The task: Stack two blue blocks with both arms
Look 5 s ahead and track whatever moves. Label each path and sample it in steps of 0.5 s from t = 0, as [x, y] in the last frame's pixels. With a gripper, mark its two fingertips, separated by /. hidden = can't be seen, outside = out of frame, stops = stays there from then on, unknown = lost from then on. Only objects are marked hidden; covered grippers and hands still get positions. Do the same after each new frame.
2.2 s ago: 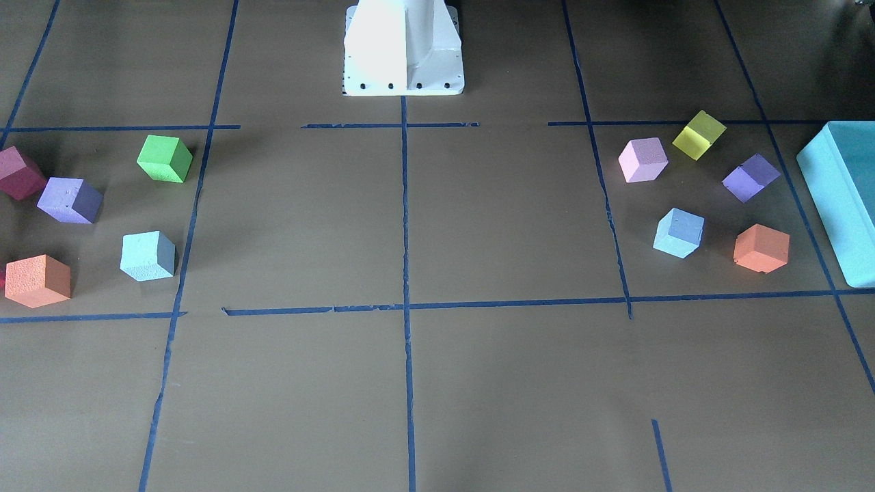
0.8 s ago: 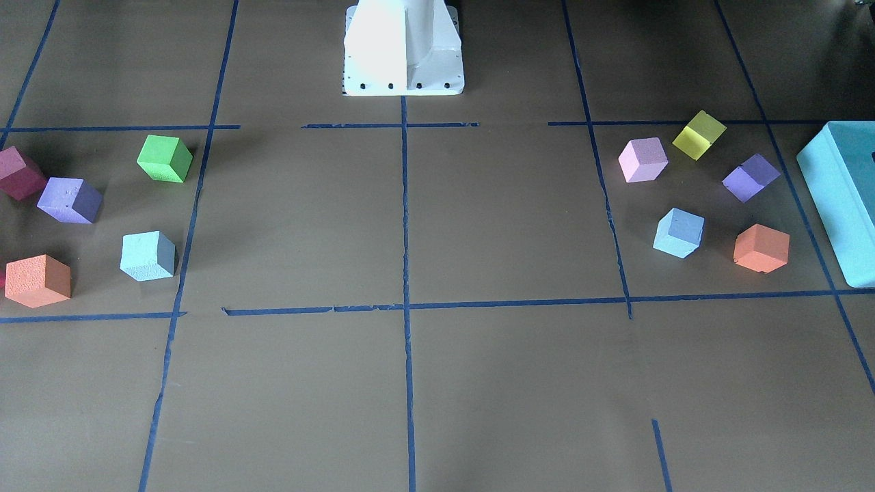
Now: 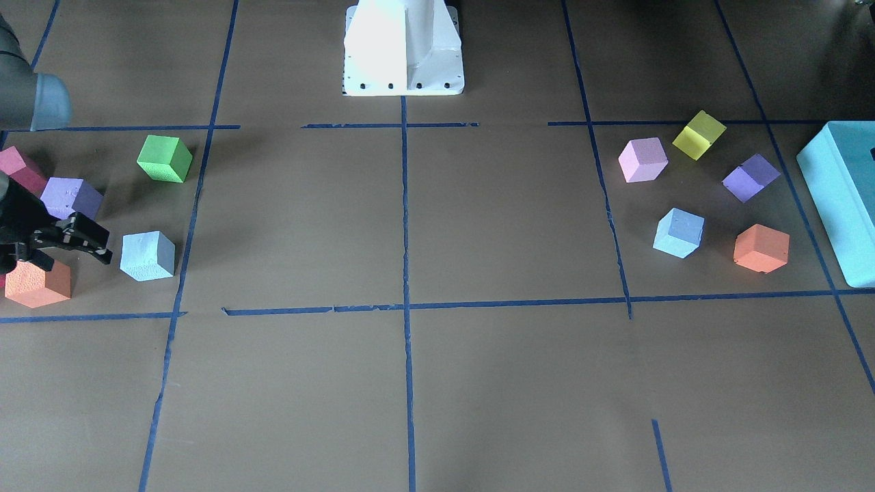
light blue block: [148, 256] [148, 256] [159, 256] [196, 256] [242, 252] [307, 240] [372, 229] [401, 223] stops
robot's left gripper: outside outside outside outside outside outside outside outside outside outside/[873, 155] [863, 183]/[813, 171]
robot's right gripper: [104, 261]/[50, 268] [155, 251]/[103, 258] [168, 252]/[117, 258] [179, 257]/[148, 262] [284, 241]/[253, 246] [400, 225]/[370, 226] [416, 225]/[389, 225] [416, 223]/[389, 222] [417, 221]/[391, 221] [428, 213]/[385, 214] [374, 182]/[323, 185]

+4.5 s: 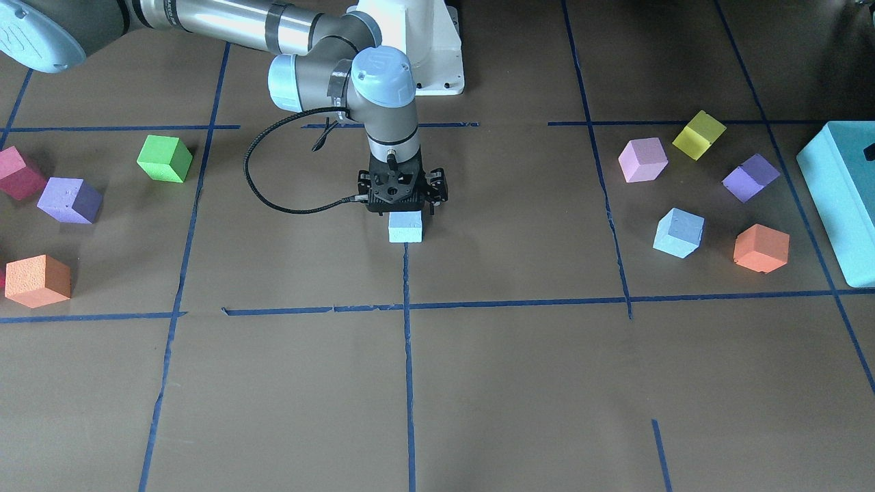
light blue block: [680, 232] [680, 232] [680, 232] [680, 232] [680, 232] [680, 232] [680, 232] [680, 232] [645, 229] [565, 222] [486, 215]
robot's left gripper: outside/[874, 155] [867, 182]/[817, 170] [783, 209]/[737, 188] [743, 230]/[697, 208] [724, 238]/[678, 218] [717, 242]/[672, 223] [709, 244]/[665, 224] [701, 244]/[662, 226] [676, 252]/[651, 241] [556, 245]/[529, 239] [470, 221]/[443, 217]
robot's right gripper: [428, 214]/[385, 215] [378, 183]/[327, 186] [273, 187]/[219, 189] [232, 186]/[177, 189] stops

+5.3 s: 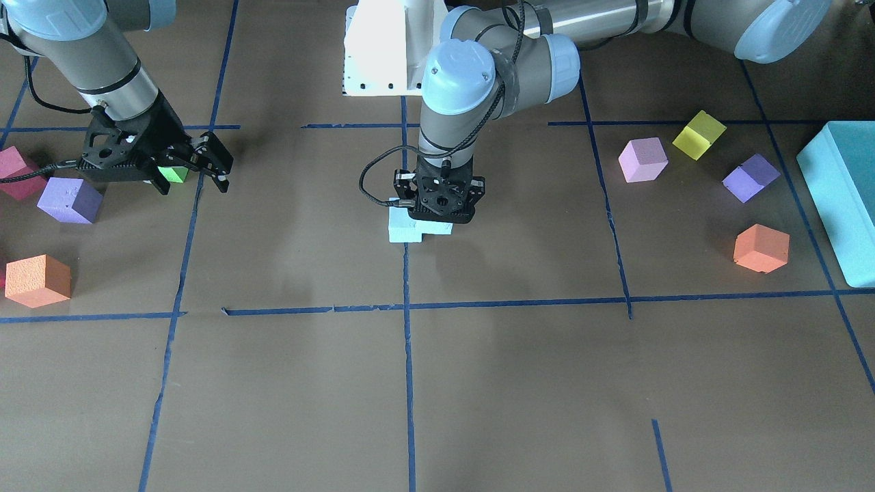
light blue block: [435, 210] [419, 206] [408, 203] stops
robot's left gripper: [450, 216]/[423, 213] [430, 211]/[402, 210] [421, 210]/[394, 210] [420, 211]/[393, 211] [420, 210]/[393, 210] [420, 210]/[393, 210] [419, 208]/[392, 208] [419, 206]/[390, 205] [426, 200]/[377, 198] [452, 170]/[400, 164] [593, 151]/[538, 138]
robot's right gripper: [224, 189]/[169, 191] [220, 190]/[166, 194] [220, 193]/[167, 196] [220, 194]/[167, 198] [220, 195]/[167, 198] [220, 195]/[167, 198] [220, 195]/[167, 198] [220, 194]/[167, 198] [220, 194]/[167, 198] [219, 195]/[166, 198] [177, 195]/[122, 199]

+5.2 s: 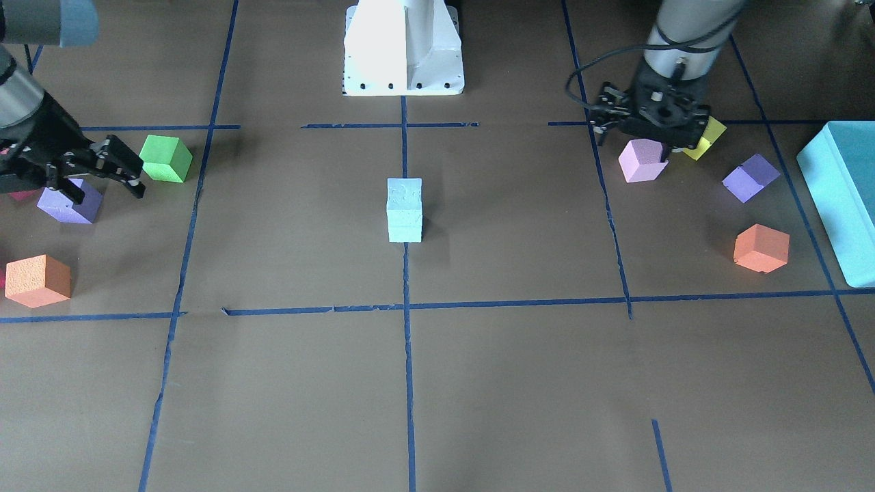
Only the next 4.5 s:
robot's left gripper: [658, 157]/[601, 143] [825, 189]/[765, 171] outside outside outside outside outside outside outside outside
robot's right gripper: [140, 194]/[84, 200] [35, 188]/outside outside outside outside outside outside outside outside outside

